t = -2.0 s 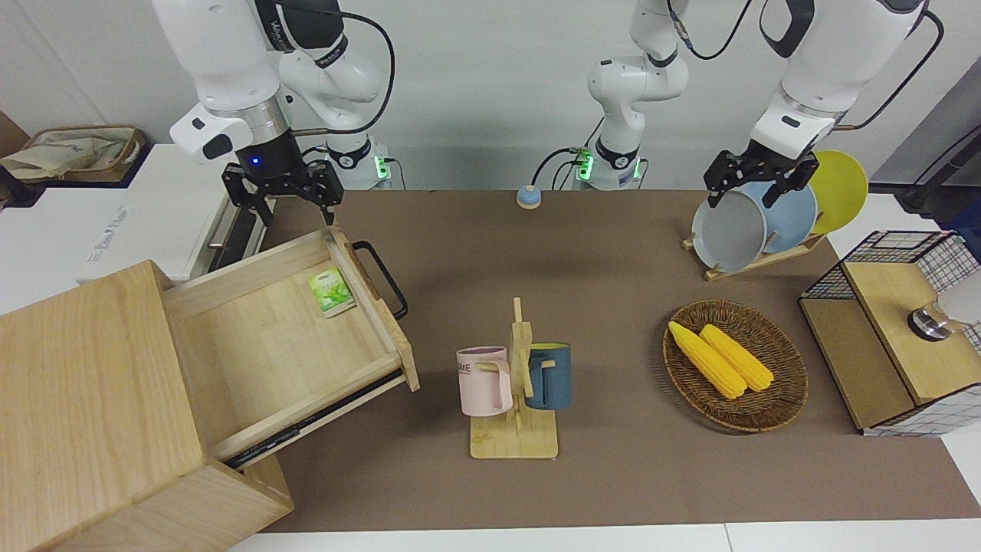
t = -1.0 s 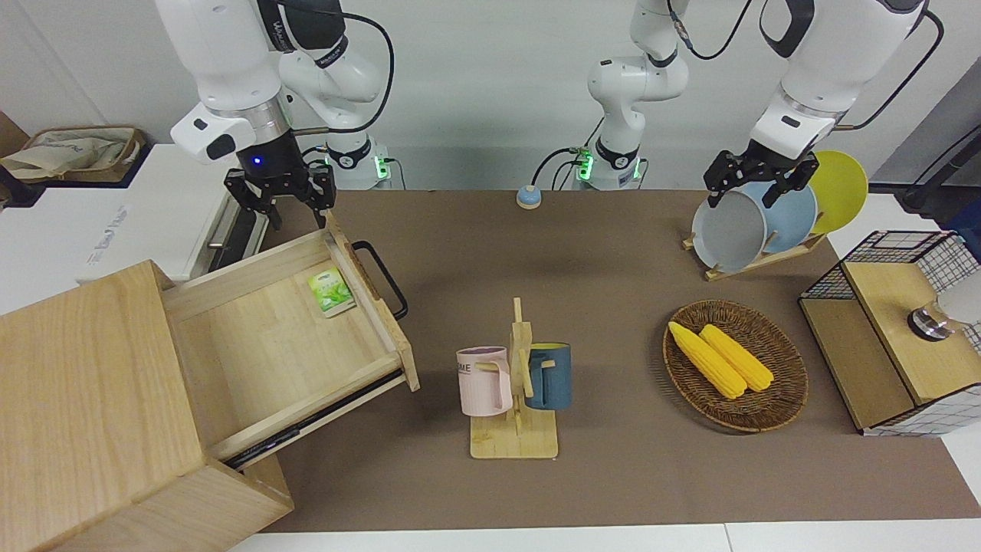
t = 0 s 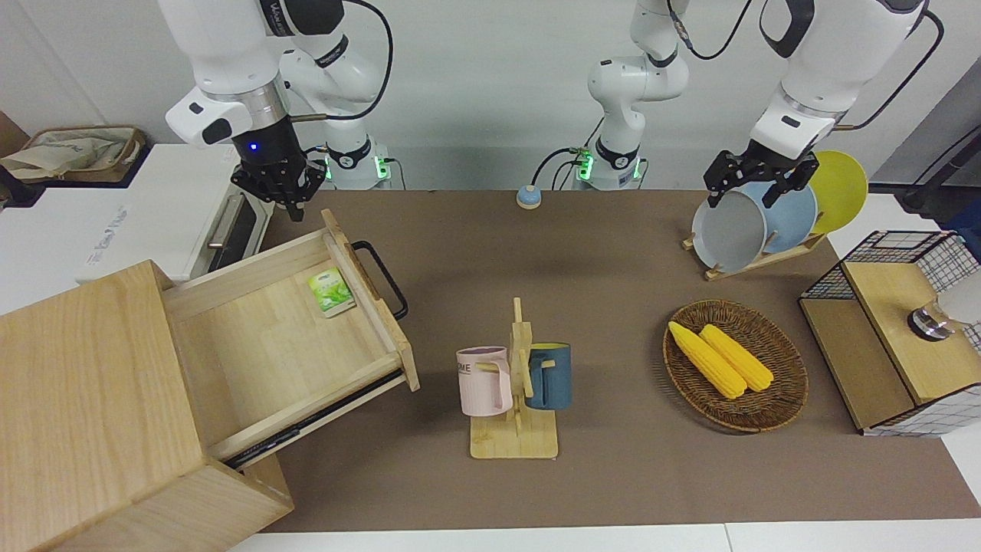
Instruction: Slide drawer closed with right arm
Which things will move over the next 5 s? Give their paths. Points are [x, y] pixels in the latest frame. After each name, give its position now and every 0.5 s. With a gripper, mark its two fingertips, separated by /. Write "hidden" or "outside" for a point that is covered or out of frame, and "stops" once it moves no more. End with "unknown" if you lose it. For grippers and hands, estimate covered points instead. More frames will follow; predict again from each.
wooden drawer with black handle: [285, 340] [285, 340] [285, 340] [285, 340] [285, 340] [285, 340] [283, 342] [269, 348] [236, 363] [203, 379] [170, 394]
small green packet: [331, 291] [331, 291] [331, 291] [331, 291] [331, 291] [331, 291] [329, 292] [315, 299] [281, 313] hidden hidden
robot's right gripper: [297, 219]/[298, 219] [316, 204]/[317, 204] [376, 193]/[376, 193] [427, 210]/[427, 210] [434, 253]/[434, 254] [423, 275]/[424, 275] [407, 294]/[407, 294] [389, 302]/[390, 302] [356, 314]/[356, 314] [323, 320]/[323, 321] [292, 328]/[292, 328]

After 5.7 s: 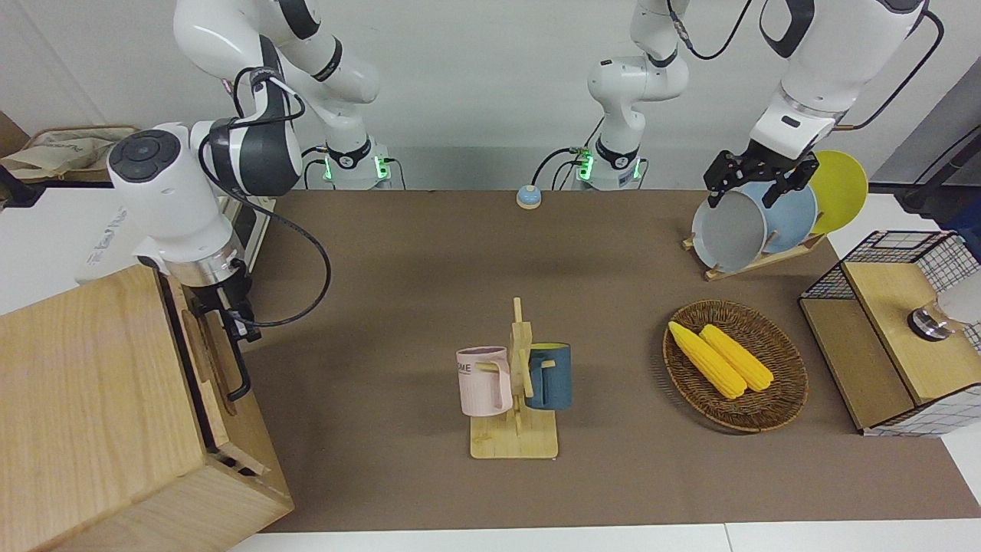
robot's right gripper: [255, 339]/[255, 339] [247, 339]/[247, 339] [249, 339]/[249, 339] [280, 335]/[280, 335] [331, 292]/[331, 292] [349, 254]/[349, 254] [335, 229]/[335, 229] [301, 229]/[322, 230] [287, 223]/[343, 226] [294, 223]/[349, 225] [269, 217]/[324, 216]

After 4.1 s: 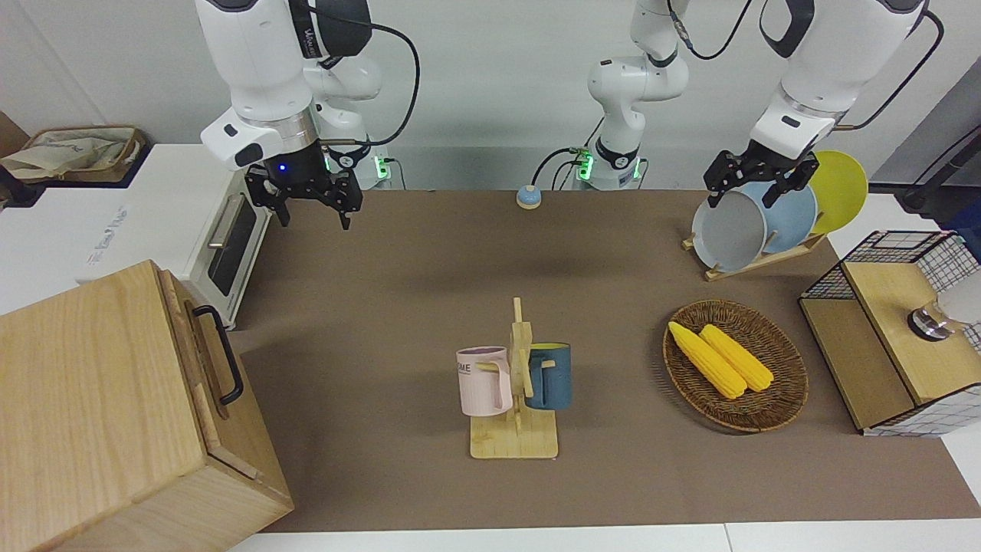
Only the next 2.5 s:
robot's right gripper: [288, 223]/[344, 226] [291, 222]/[346, 223] [268, 216]/[323, 215] [274, 215]/[329, 213] [274, 214]/[331, 215] [252, 215]/[308, 218]

